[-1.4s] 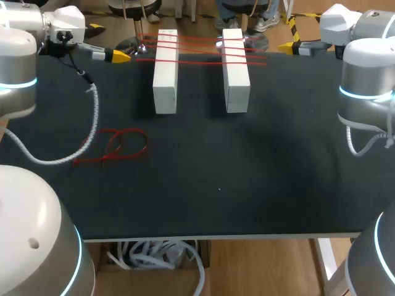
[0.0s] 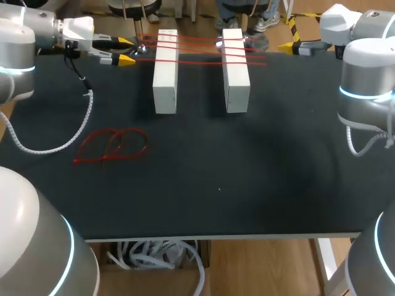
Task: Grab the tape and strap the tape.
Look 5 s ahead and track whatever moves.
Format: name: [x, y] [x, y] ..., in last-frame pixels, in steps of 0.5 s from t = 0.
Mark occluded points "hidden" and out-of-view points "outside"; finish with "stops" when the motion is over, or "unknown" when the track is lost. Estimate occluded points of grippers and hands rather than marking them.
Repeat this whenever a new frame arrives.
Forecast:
red zip tie: [201, 63] [201, 63] [201, 63] [201, 63] [201, 62] [205, 59] [210, 59] [215, 61] [220, 53] [225, 43] [230, 35]
robot's left gripper: [130, 52] [134, 54] [136, 56] [138, 57] [138, 58] [142, 49] [149, 43] [155, 45] [155, 43] [161, 24] [168, 17]

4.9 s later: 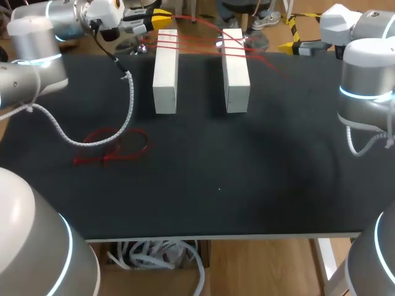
red zip tie: [229, 35] [233, 34] [238, 32] stops
robot's right gripper: [299, 33] [299, 33] [299, 33] [294, 41] [303, 58] [312, 82] [304, 94] [305, 92] [308, 98] [316, 82] [312, 88]

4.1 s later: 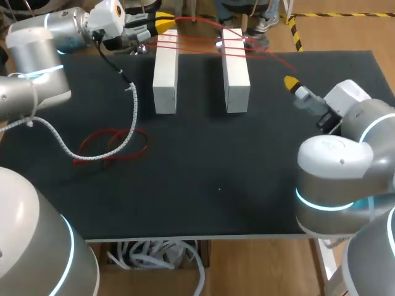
robot's right gripper: [309, 97] [318, 81] [310, 89] [302, 83] [298, 83] [301, 80] [297, 65] [287, 65] [287, 52] [287, 49] [291, 46]

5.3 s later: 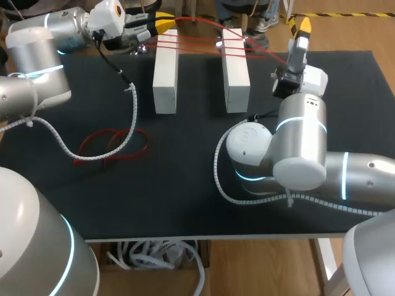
red zip tie: [237, 35] [237, 34] [238, 33] [240, 31] [241, 30] [241, 30] [241, 29] [242, 29] [244, 32] stops

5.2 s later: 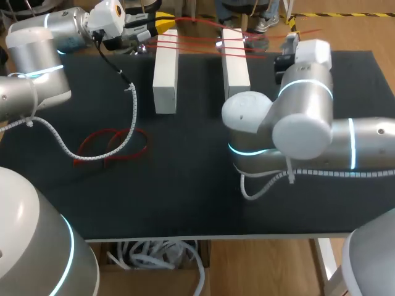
red zip tie: [245, 33] [246, 34] [246, 42] [246, 50] [246, 52] [246, 51] [248, 57] [248, 59] stops
robot's left gripper: [170, 19] [170, 19] [175, 12] [183, 14] [184, 11] [184, 10] [199, 7] [202, 13] [198, 19] stops

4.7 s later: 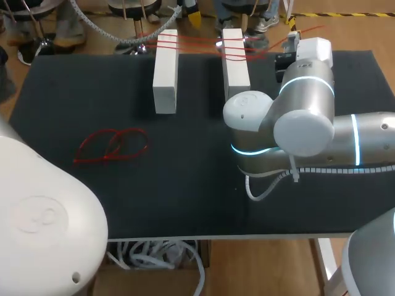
red zip tie: [247, 60] [249, 60] [252, 60] [253, 62] [254, 66] [252, 66] [250, 65] [247, 65] [243, 63] [240, 61] [238, 60]
robot's right gripper: [297, 36] [297, 36] [305, 35] [313, 48] [307, 55] [301, 55] [292, 45] [294, 41] [288, 37] [282, 35] [279, 33]

